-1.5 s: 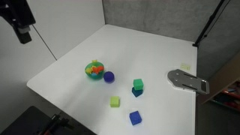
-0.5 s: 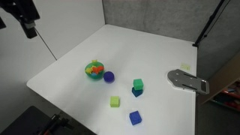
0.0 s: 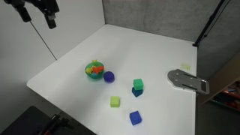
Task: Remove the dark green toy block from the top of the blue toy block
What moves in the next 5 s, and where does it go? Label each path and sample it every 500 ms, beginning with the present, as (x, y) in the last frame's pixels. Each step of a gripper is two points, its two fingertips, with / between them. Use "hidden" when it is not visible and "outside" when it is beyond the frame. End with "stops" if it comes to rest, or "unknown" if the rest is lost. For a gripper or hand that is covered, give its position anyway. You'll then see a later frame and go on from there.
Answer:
gripper: (52, 29)/(29, 23) (76, 31)/(58, 26) (95, 44)/(81, 39) (111, 54)/(100, 48) (124, 59)/(115, 53) (131, 67)/(124, 59) (138, 77)/(132, 68) (144, 84)/(138, 74) (142, 85)/(137, 75) (139, 88)/(134, 78) (137, 86)/(134, 80)

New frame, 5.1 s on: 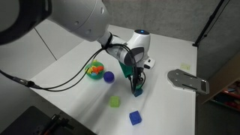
dark green toy block: (138, 83) (132, 79) (127, 74) (124, 75) (122, 77) (121, 77) (121, 77) (116, 79) (107, 83) (102, 84) (101, 89)
gripper: (137, 86)/(134, 80) (131, 75)/(128, 69) (125, 75)/(122, 70) (125, 78)/(122, 74) (122, 78)/(119, 74) (124, 78)/(119, 75) (125, 77)/(118, 75) (119, 79)/(111, 78) (110, 83)/(103, 82) (105, 84)/(97, 83) (104, 84)/(95, 83)

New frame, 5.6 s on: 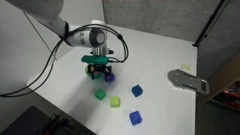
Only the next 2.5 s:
gripper: (107, 82)/(94, 80) (107, 73)/(95, 71) (104, 63)/(92, 60) (96, 57)/(85, 52) (90, 42)/(77, 37) (79, 20)/(64, 17)

